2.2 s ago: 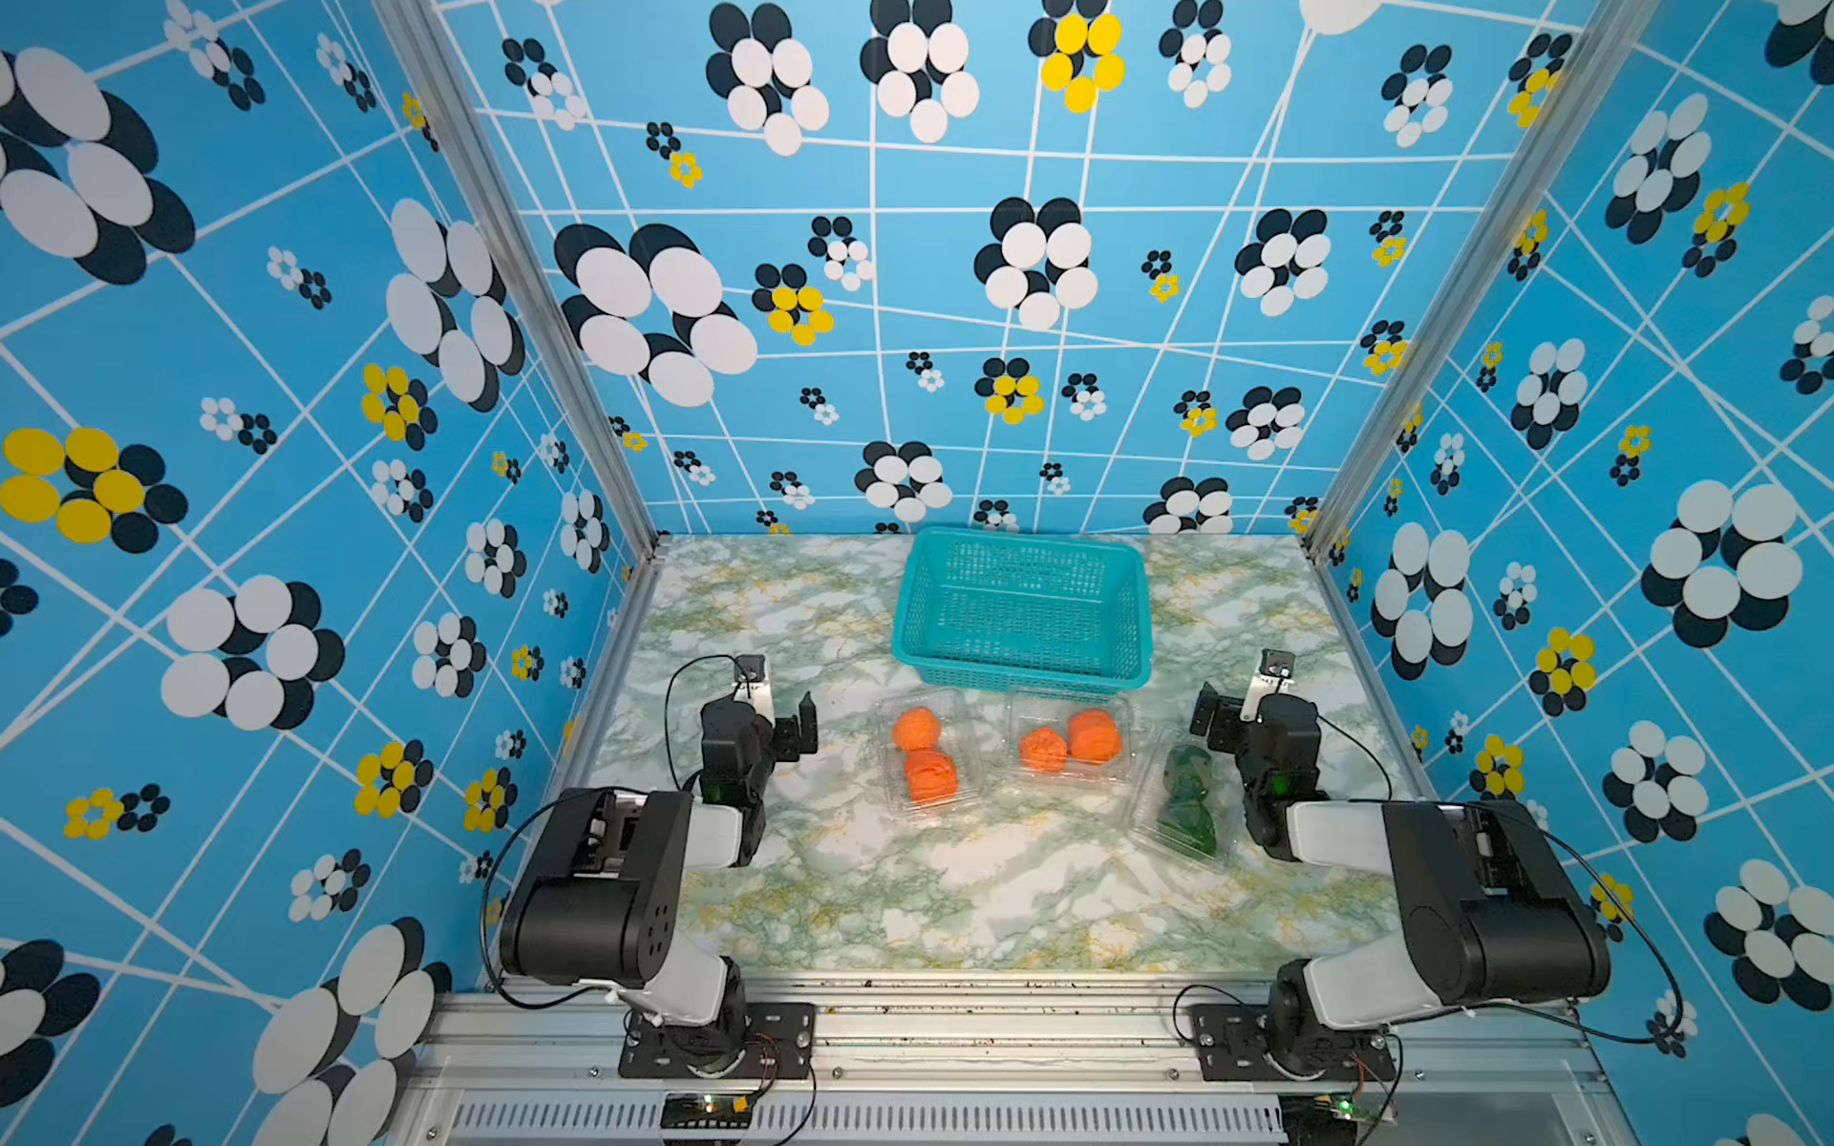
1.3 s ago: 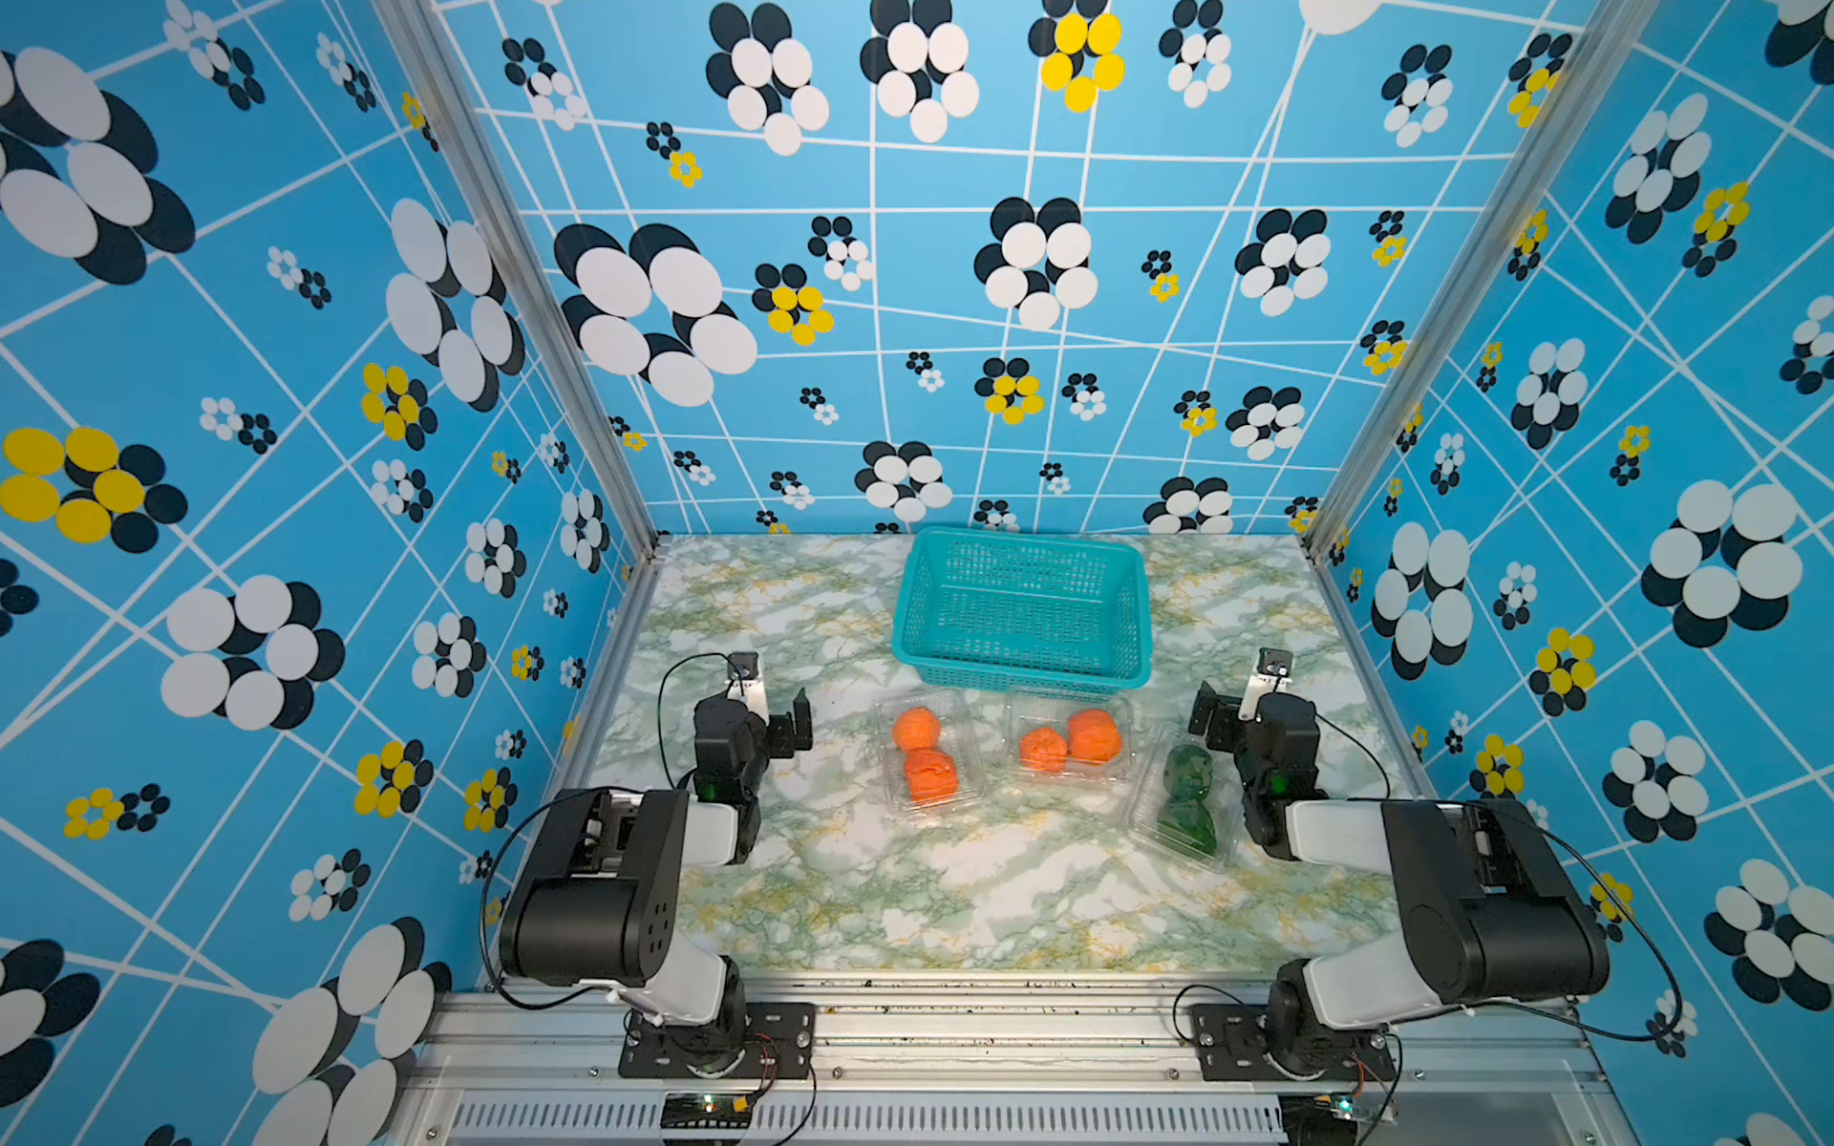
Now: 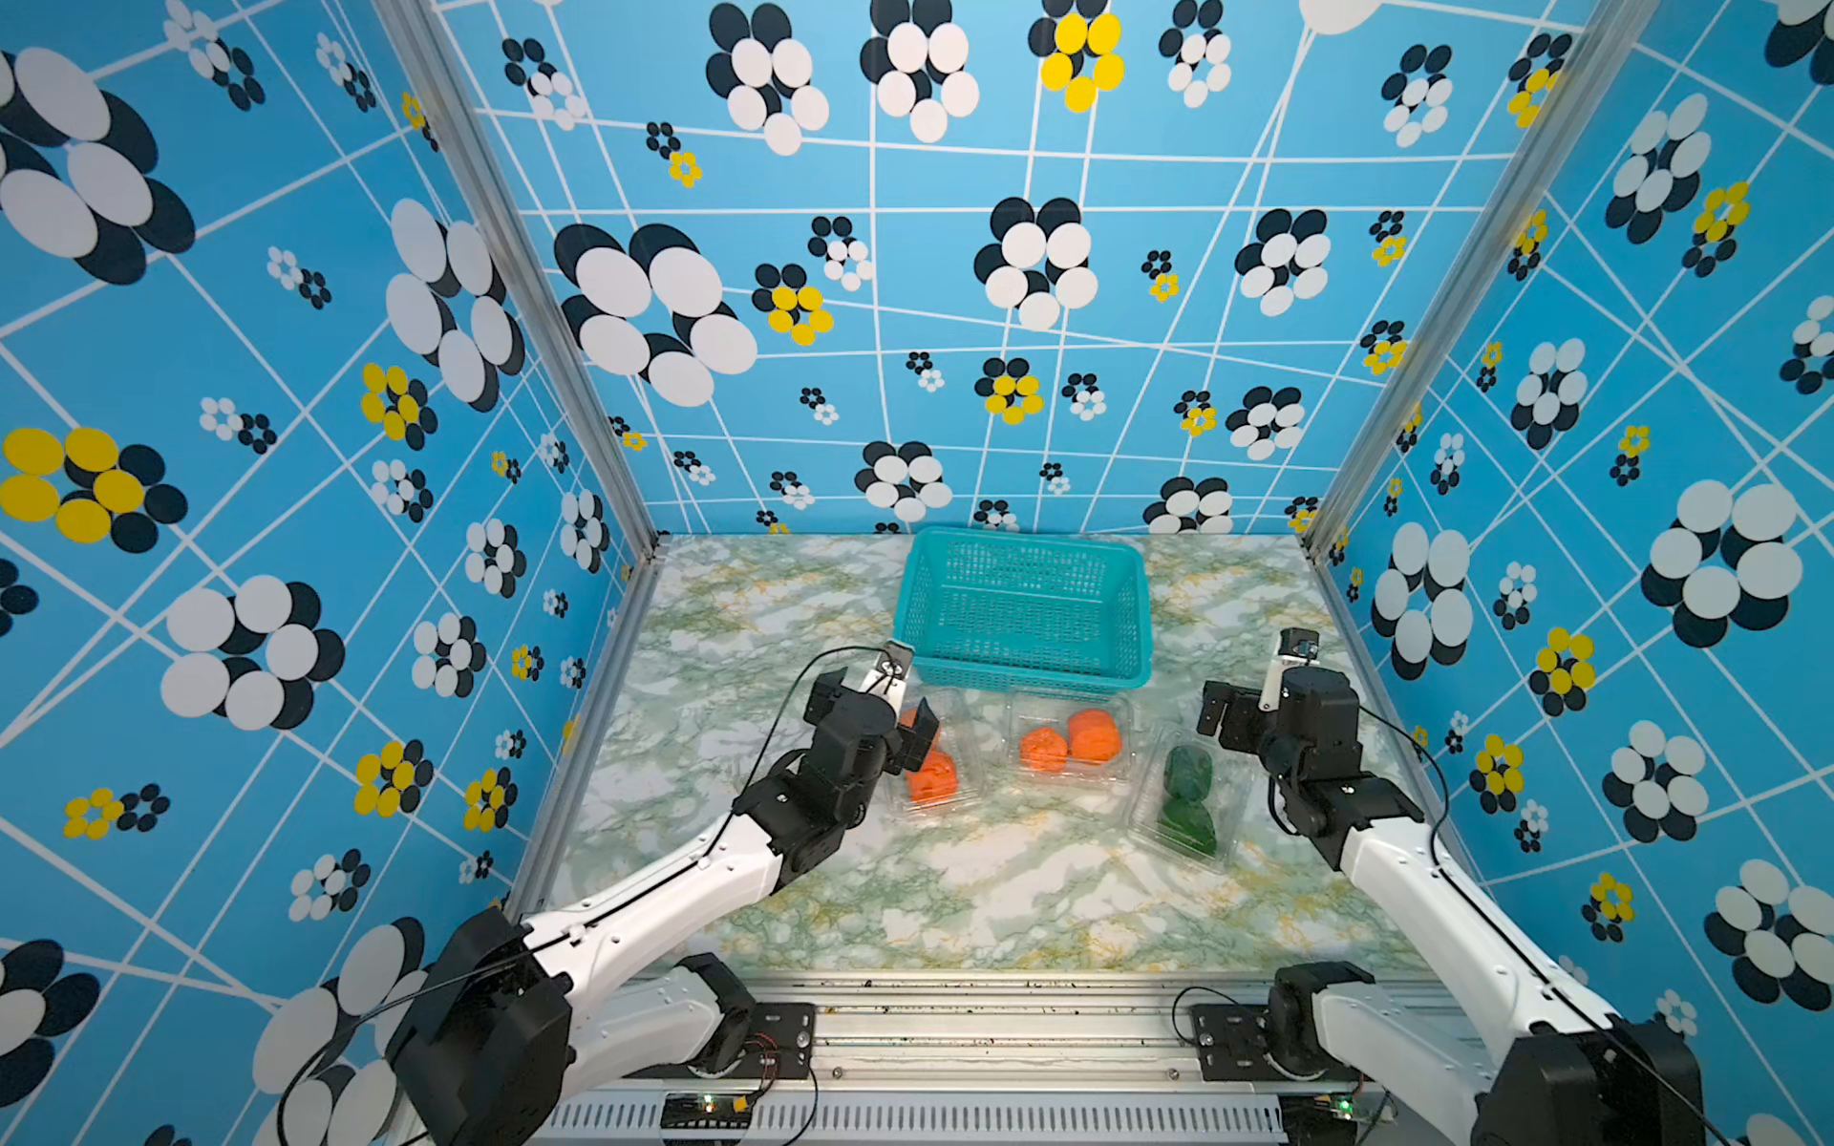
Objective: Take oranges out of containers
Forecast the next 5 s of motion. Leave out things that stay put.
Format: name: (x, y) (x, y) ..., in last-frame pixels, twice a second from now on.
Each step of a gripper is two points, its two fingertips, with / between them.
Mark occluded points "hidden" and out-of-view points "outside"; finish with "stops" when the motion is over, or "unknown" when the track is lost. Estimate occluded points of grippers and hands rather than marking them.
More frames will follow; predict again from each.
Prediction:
clear container of oranges: (1069, 742) (1069, 742) (1069, 742) (1066, 742) (1054, 742) hidden hidden (1017, 725) stops
clear container of green fruit: (1186, 796) (1186, 796) (1186, 796) (1182, 795) (1166, 794) (1163, 794) (1163, 794) (1160, 794) (1139, 790) (1124, 788) (1122, 790)
robot's left gripper: (848, 672)/(920, 701) (921, 722)/(983, 762) (891, 723)/(956, 753) (924, 714)/(993, 754) (982, 742)/(1045, 789) (1046, 726)/(1103, 780) (1033, 732)/(1090, 781) (972, 717)/(1034, 754) (1000, 720)/(1066, 764) (1014, 725)/(1079, 767) (1049, 736)/(1104, 774)
robot's right gripper: (1207, 686)/(1282, 700) (1190, 744)/(1256, 765) (1191, 763)/(1254, 785) (1186, 767)/(1235, 783) (1168, 777)/(1214, 792) (1183, 780)/(1233, 797) (1189, 785)/(1241, 803) (1177, 783)/(1226, 800) (1153, 786)/(1192, 803) (1138, 788)/(1178, 804) (1166, 779)/(1210, 794)

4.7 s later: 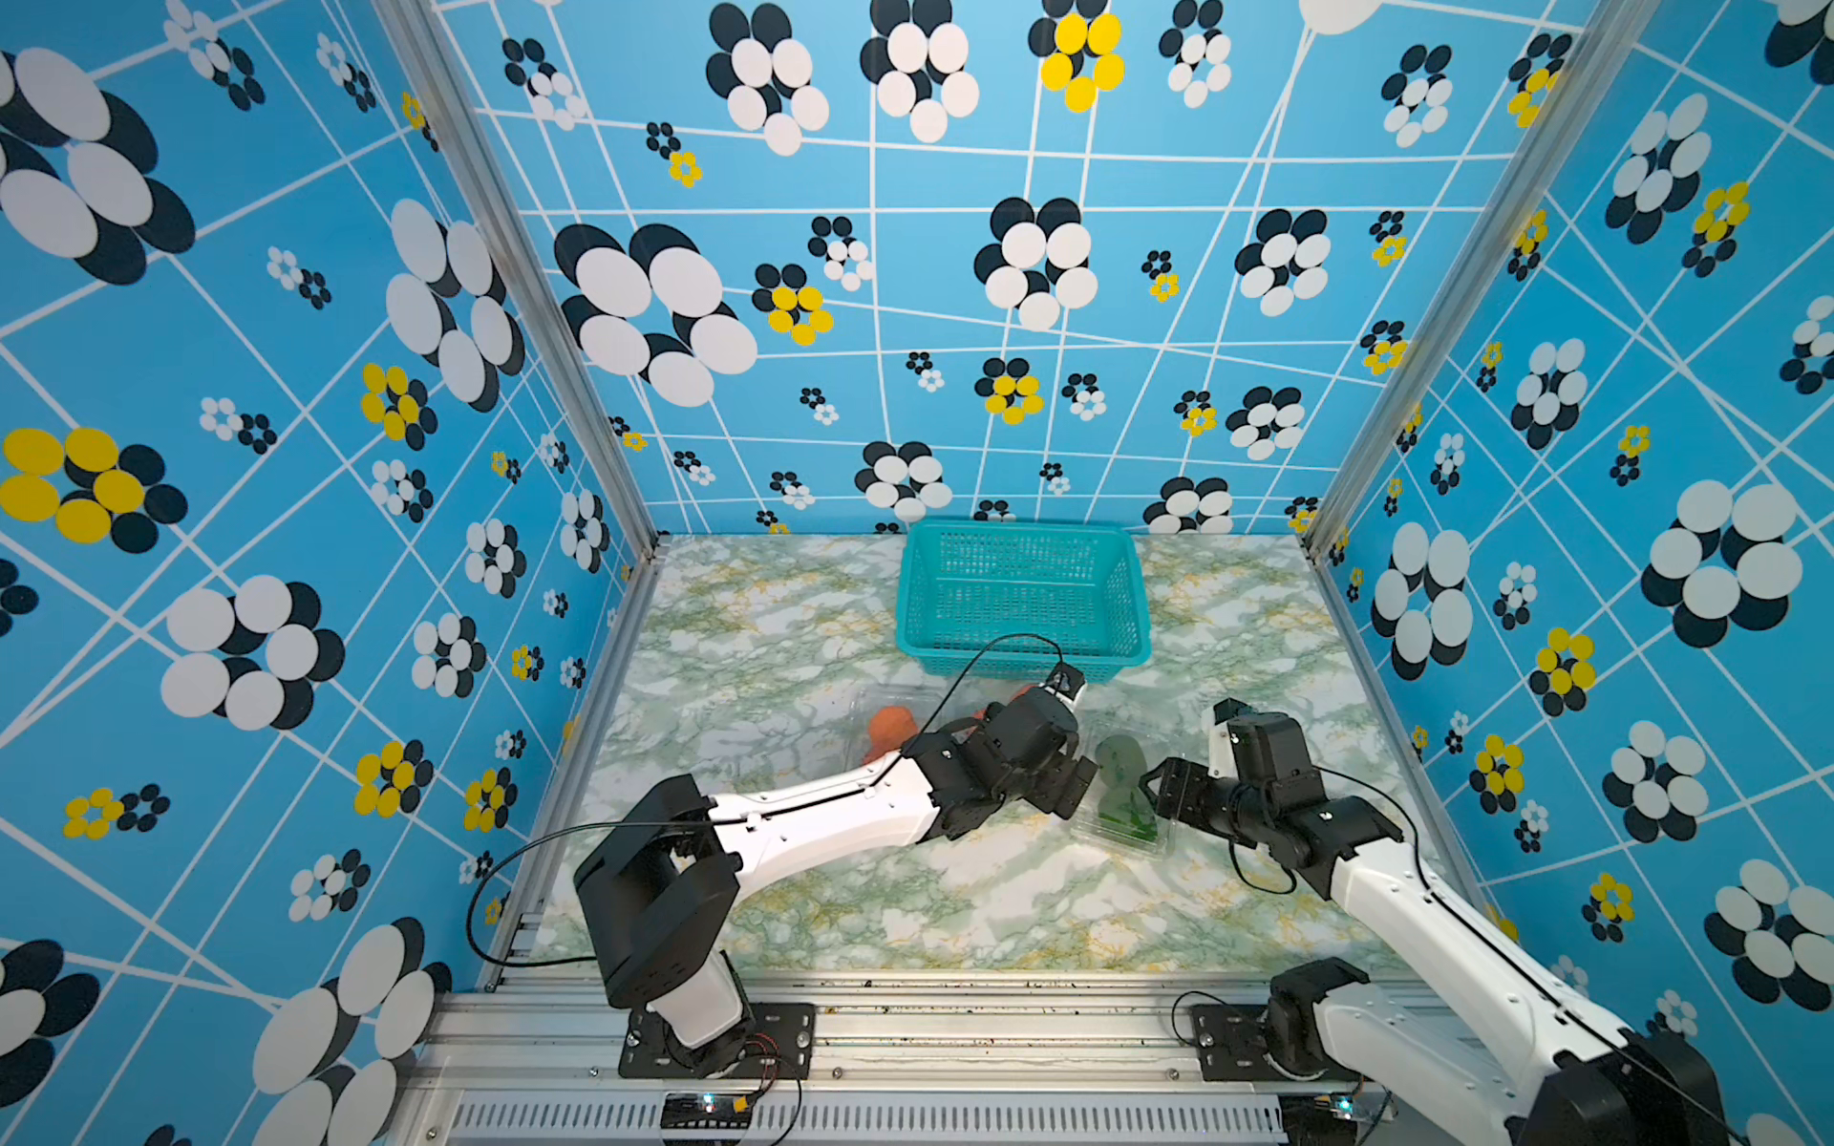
clear container of green fruit: (1123, 788) (1120, 791) (1120, 791) (1116, 785) (1109, 784) (1097, 782) stops
robot's left gripper: (1024, 728)/(1086, 768) (1062, 750)/(1112, 788) (1059, 736)/(1109, 763) (1015, 724)/(1066, 743) (968, 714)/(1022, 729) (987, 724)/(1043, 746) (1010, 734)/(1060, 756) (1023, 750)/(1068, 771) (1030, 748)/(1074, 768) (1046, 753)/(1089, 773) (1049, 751)/(1089, 769)
robot's right gripper: (1141, 783)/(1184, 797) (1181, 793)/(1225, 811) (1174, 802)/(1218, 821) (1167, 796)/(1209, 815) (1164, 795)/(1205, 813) (1142, 774)/(1180, 791) (1147, 764)/(1179, 778) (1143, 799)/(1168, 811) (1140, 799)/(1157, 808) (1139, 796)/(1155, 804) (1149, 812)/(1162, 819)

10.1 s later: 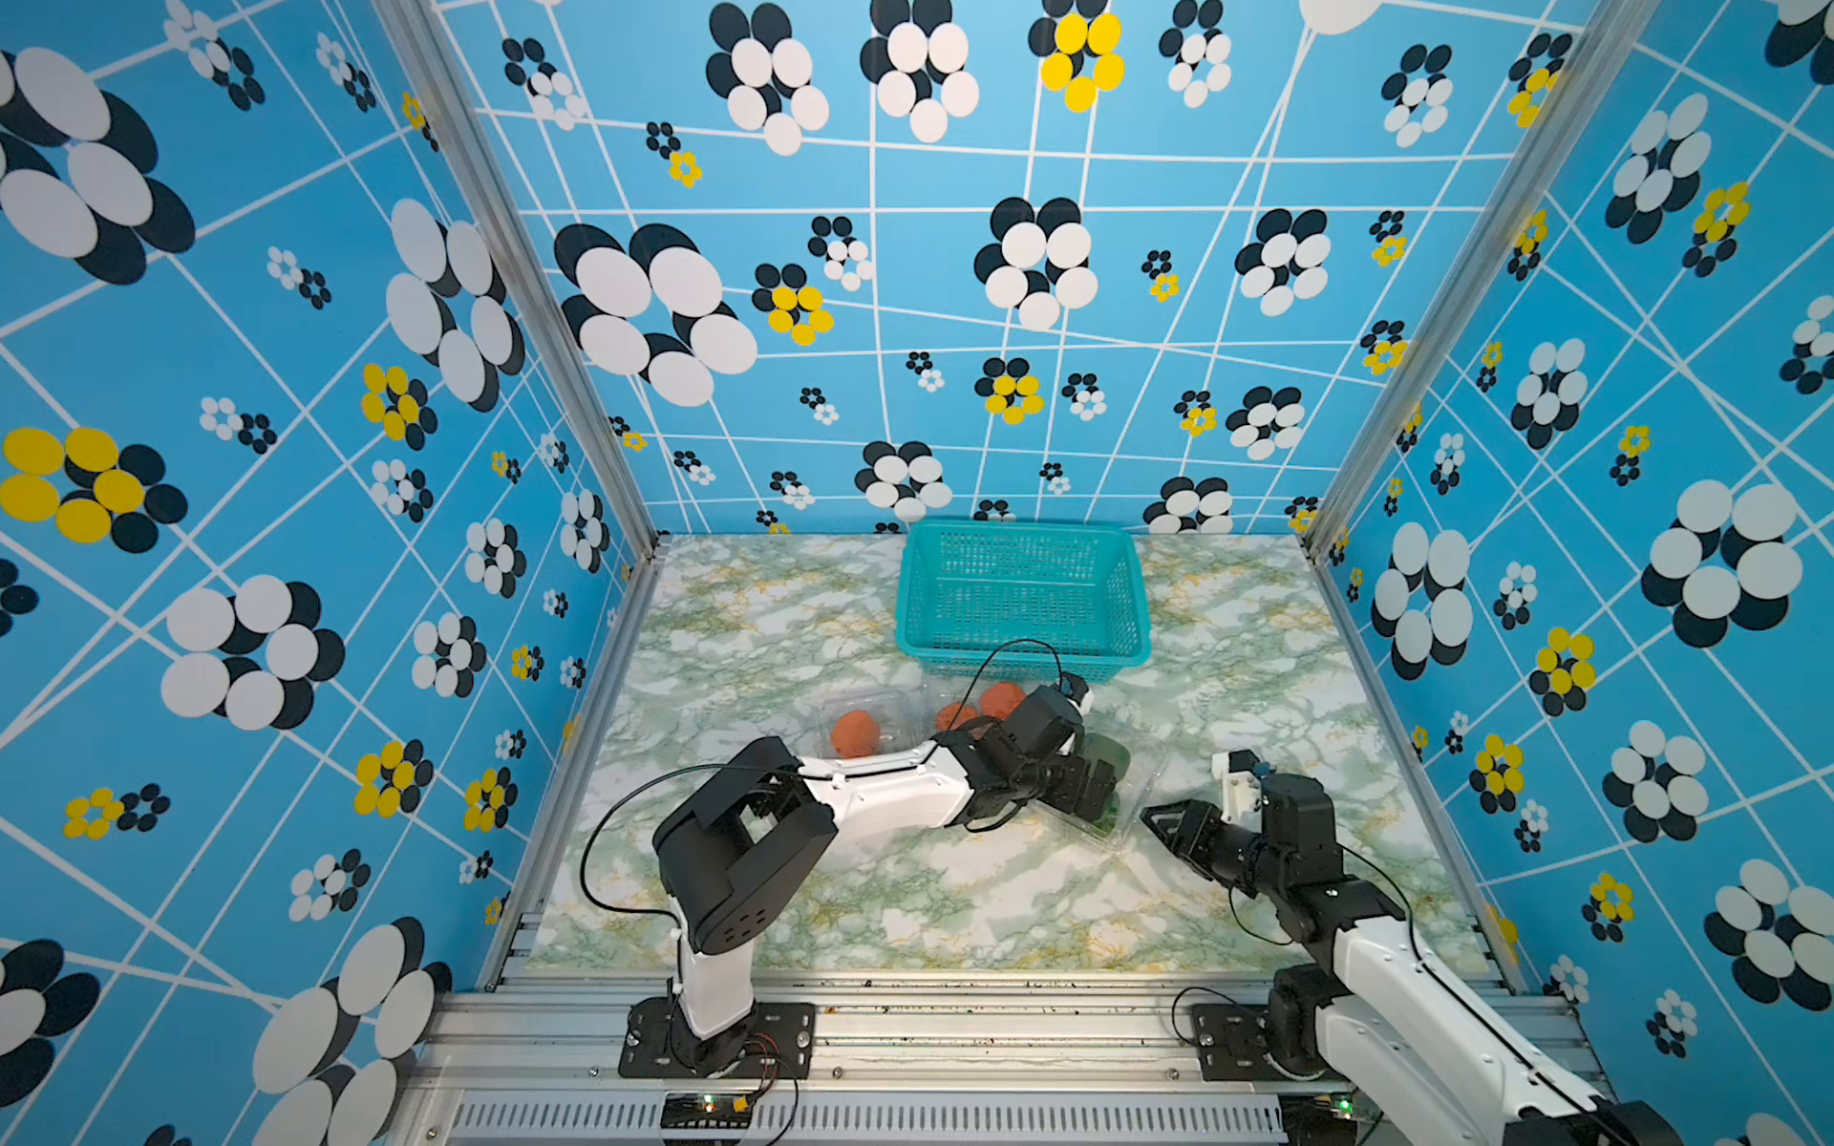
robot's left gripper: (1050, 756)/(1114, 785) (1050, 756)/(1114, 784) (1050, 756)/(1114, 784) (1050, 757)/(1115, 785) (1051, 758)/(1116, 786) (1056, 760)/(1122, 788) (1057, 767)/(1122, 795) (1063, 769)/(1128, 797) (1069, 767)/(1134, 794) (1077, 772)/(1141, 799) (1084, 774)/(1148, 802)

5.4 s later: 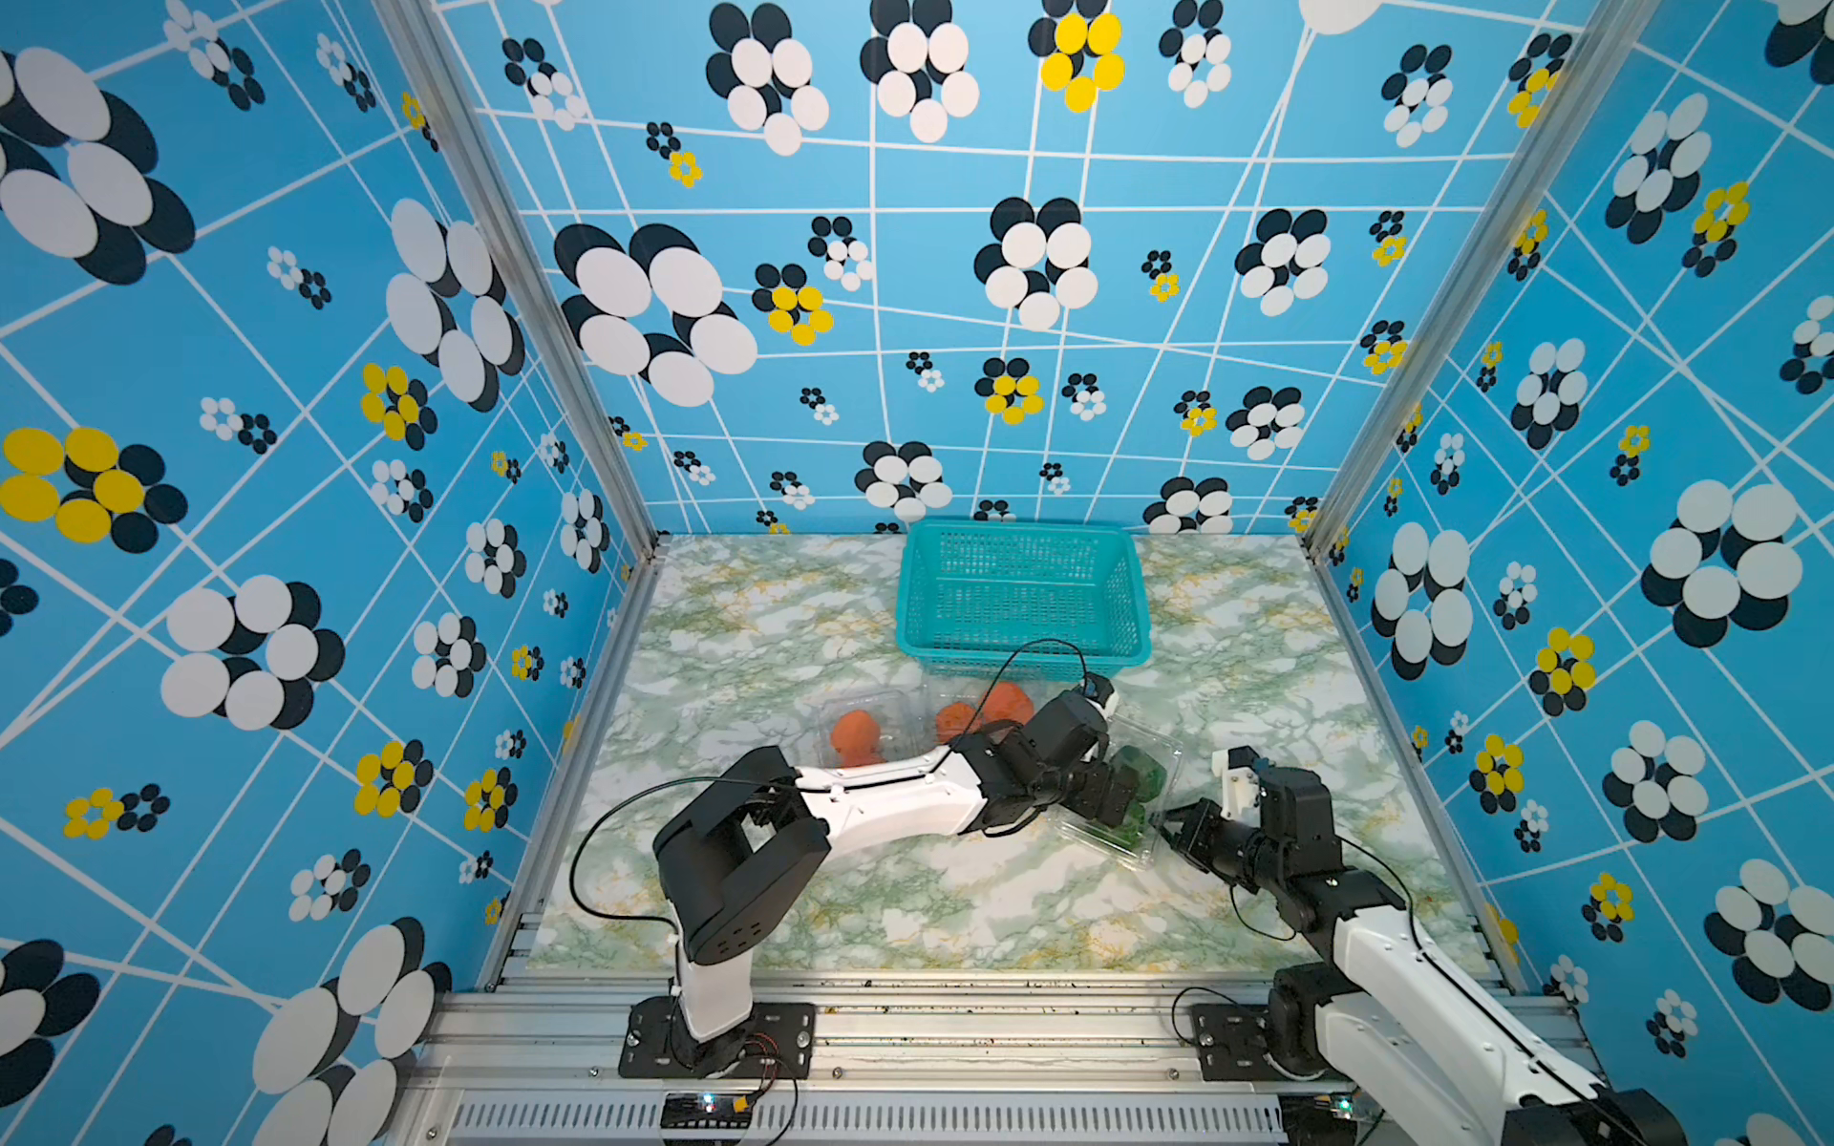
robot's left gripper: (1070, 755)/(1137, 788) (1048, 749)/(1108, 780) (1091, 770)/(1147, 804) (1101, 766)/(1156, 798) (1104, 768)/(1150, 795) (1123, 762)/(1173, 796) (1123, 759)/(1163, 788) (1141, 764)/(1163, 781) (1155, 776)/(1156, 777) (1148, 774)/(1150, 776) (1071, 730)/(1073, 731)

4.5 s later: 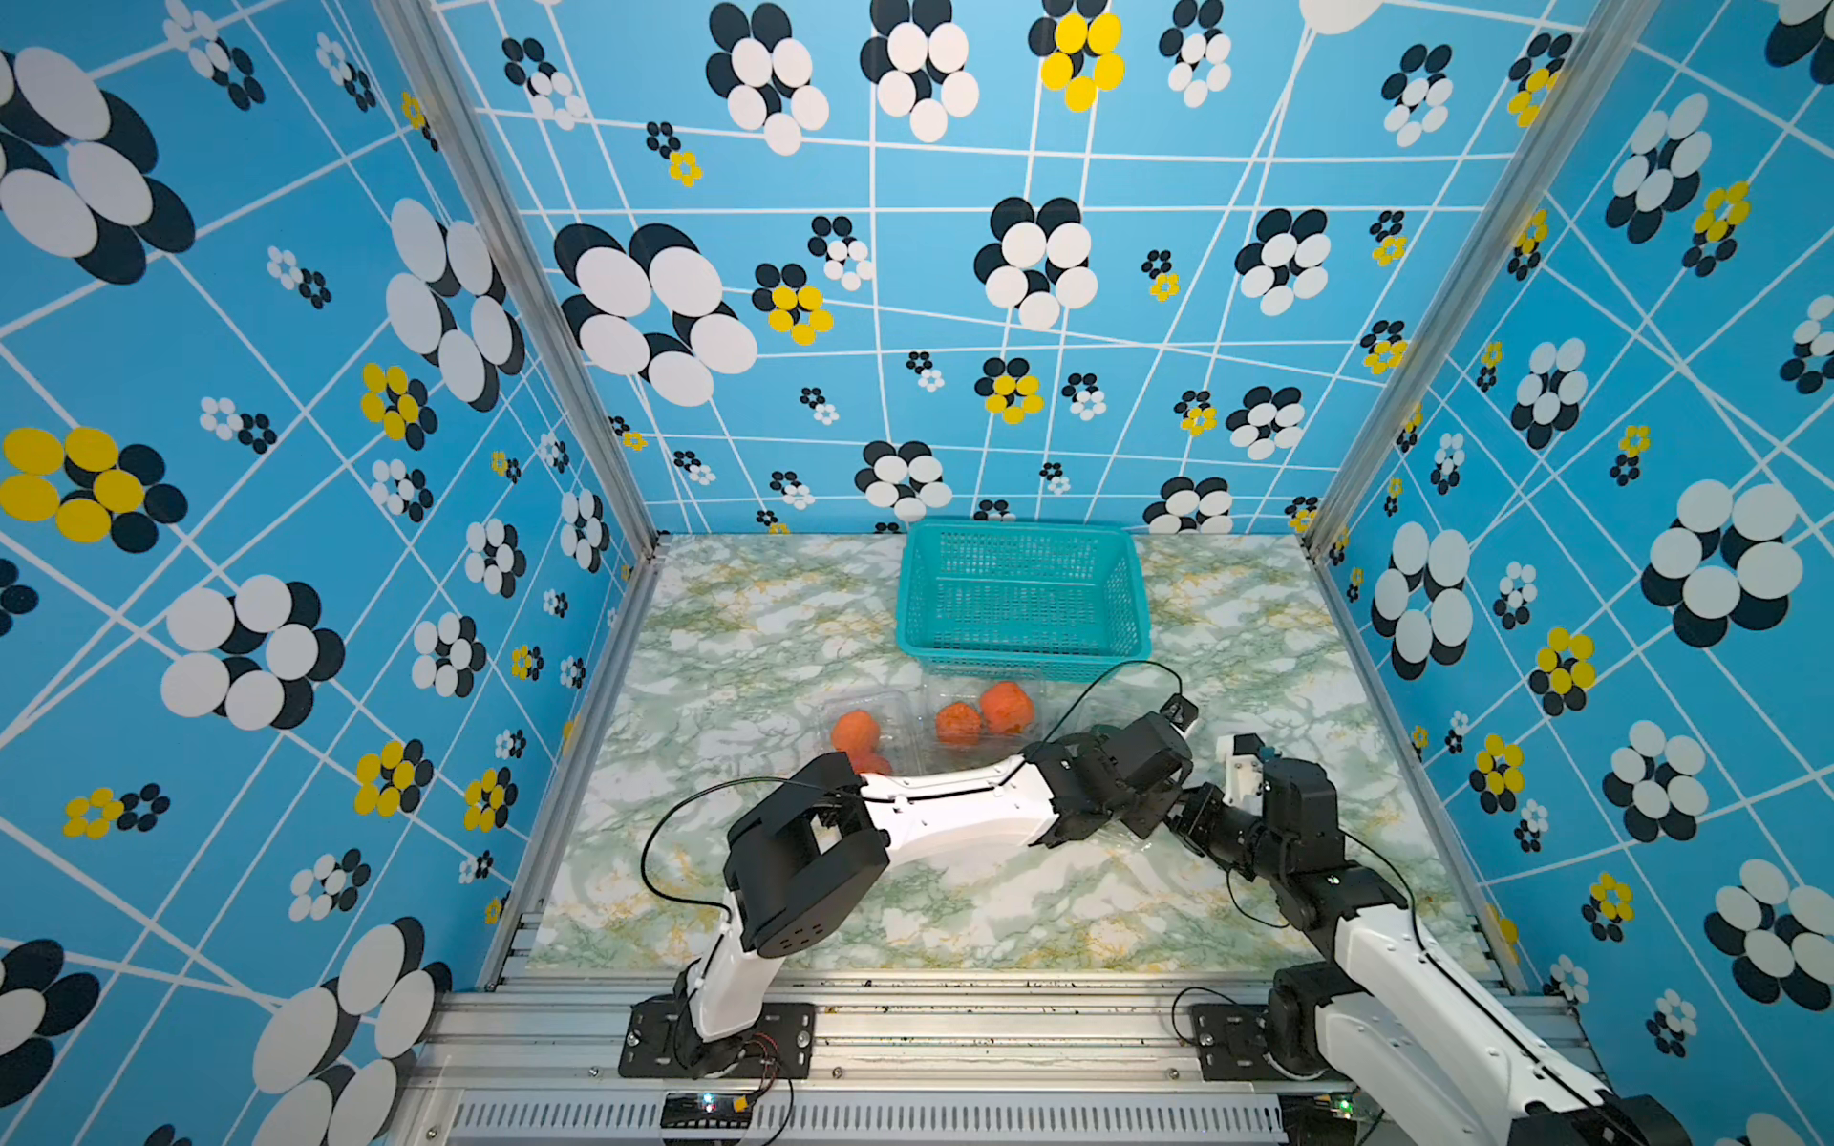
robot's left gripper: (1148, 774)/(1150, 776) (1071, 730)/(1073, 731) (1088, 744)/(1120, 769) (1117, 753)/(1164, 793) (1120, 763)/(1169, 807) (1125, 755)/(1180, 804) (1154, 778)/(1158, 783) (1149, 773)/(1151, 775) (1090, 707)/(1092, 708) (1020, 679)/(1079, 721) (958, 700)/(1023, 750)
robot's right gripper: (1150, 800)/(1151, 800) (1163, 811)/(1163, 811) (1164, 809)/(1164, 809) (1161, 801)/(1161, 802) (1160, 800)/(1160, 800) (1160, 798)/(1160, 798) (1161, 803)/(1162, 803) (1162, 803)/(1162, 803) (1170, 811)/(1170, 811) (1185, 809)/(1206, 824) (1190, 774)/(1223, 794)

